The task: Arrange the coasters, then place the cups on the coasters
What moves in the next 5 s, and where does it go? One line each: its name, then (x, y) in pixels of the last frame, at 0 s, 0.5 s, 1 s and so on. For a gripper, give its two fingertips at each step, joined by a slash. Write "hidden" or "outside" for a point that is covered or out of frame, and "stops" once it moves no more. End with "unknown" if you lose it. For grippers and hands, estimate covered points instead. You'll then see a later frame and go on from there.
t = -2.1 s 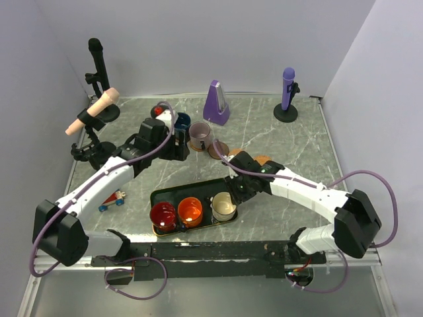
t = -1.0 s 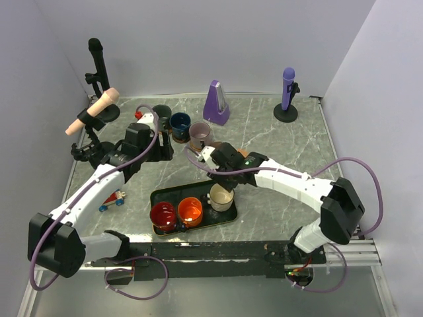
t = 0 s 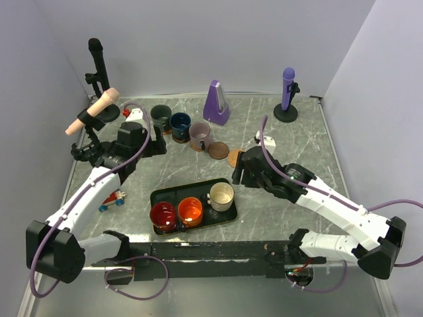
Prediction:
cream cup: (221, 197) (221, 197) (221, 197) (219, 197) (216, 202) (215, 202) (215, 202) (214, 203) (220, 190) (225, 162) (224, 149)
robot's left gripper: (142, 145)/(164, 143) (139, 141)/(161, 139) (140, 141)/(161, 139) (140, 141)/(162, 140) (141, 142)/(163, 141) (143, 142)/(164, 141) (145, 143)/(165, 142) (144, 143)/(165, 142) (142, 111)/(164, 110) (141, 116)/(163, 117) (137, 116)/(159, 116)
robot's right gripper: (233, 176)/(250, 178) (232, 190)/(244, 192) (229, 194)/(235, 195) (231, 191)/(231, 191) (223, 191)/(223, 191) (221, 187)/(232, 182) (225, 200)/(235, 198) (226, 198)/(226, 198) (231, 186)/(231, 186) (238, 148)/(238, 148) (233, 142)/(233, 142)

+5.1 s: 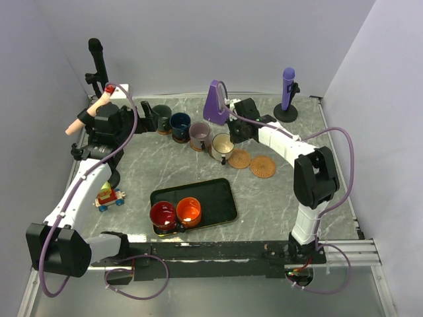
robot's right gripper: (232, 140)/(232, 140) (231, 140)/(231, 140) (230, 137)/(230, 137) (229, 135)/(229, 135) (229, 135)/(229, 135) (225, 135)/(232, 133) (223, 135)/(238, 131) (212, 147)/(228, 143) (217, 152)/(232, 148) stops

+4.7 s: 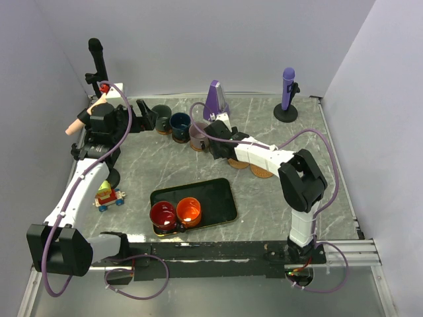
orange cup: (189, 212) (189, 212) (189, 212) (189, 212) (191, 212) (196, 208) (198, 206) (198, 206) (209, 195) (233, 178) (249, 167)
robot's right gripper: (221, 152)/(236, 148) (217, 152)/(233, 147) (202, 178)/(217, 172) (195, 202)/(207, 197) (200, 204)/(200, 204) (202, 196)/(202, 195) (202, 197)/(210, 189) (207, 197)/(208, 196) (212, 193)/(212, 193) (248, 167)/(248, 167) (262, 161)/(262, 161)

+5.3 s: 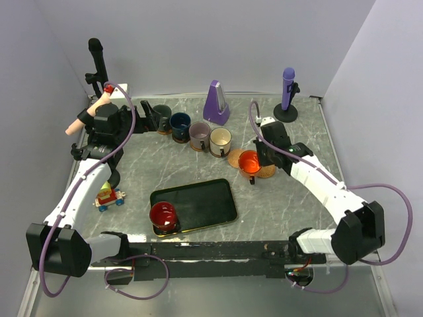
orange cup: (250, 164) (246, 156) (242, 153) stops
robot's left gripper: (139, 115)/(160, 115) (139, 115)/(160, 115) (138, 115)/(160, 114) (138, 115)/(159, 114) (138, 115)/(159, 114) (138, 115)/(159, 114) (138, 115)/(159, 114) (138, 115)/(159, 114) (131, 115)/(151, 112) stops
robot's right gripper: (261, 159)/(261, 159) (258, 151)/(258, 151) (252, 147)/(252, 147) (251, 147)/(251, 147) (250, 145)/(250, 145) (250, 144)/(251, 144) (245, 140)/(256, 138) (221, 140)/(235, 132) (181, 192)/(188, 178) (164, 204)/(169, 191) (164, 208)/(167, 199)

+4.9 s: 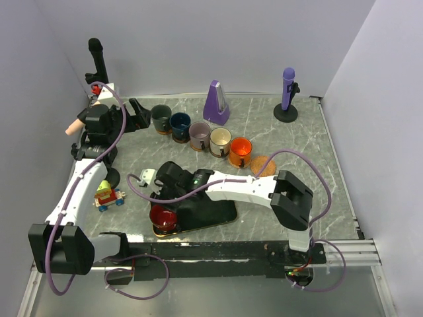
dark red cup: (164, 217) (164, 217) (164, 216) (178, 207) (195, 191) (226, 171) (255, 162) (269, 160) stops
robot's right gripper: (164, 208)/(167, 198) (165, 204)/(166, 202) (166, 202)/(166, 202) (184, 194)/(184, 194) (201, 181)/(201, 181) (237, 163)/(237, 163) (271, 152)/(271, 152) (283, 152)/(283, 152) (280, 151)/(280, 151) stops

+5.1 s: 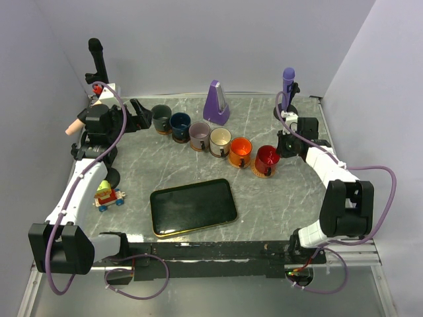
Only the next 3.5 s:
robot's right gripper: (277, 152)/(277, 152) (276, 152)/(276, 152) (275, 152)/(275, 152) (274, 151)/(276, 150) (270, 149)/(281, 147) (276, 140)/(290, 138) (288, 133)/(303, 132) (291, 140)/(307, 139)

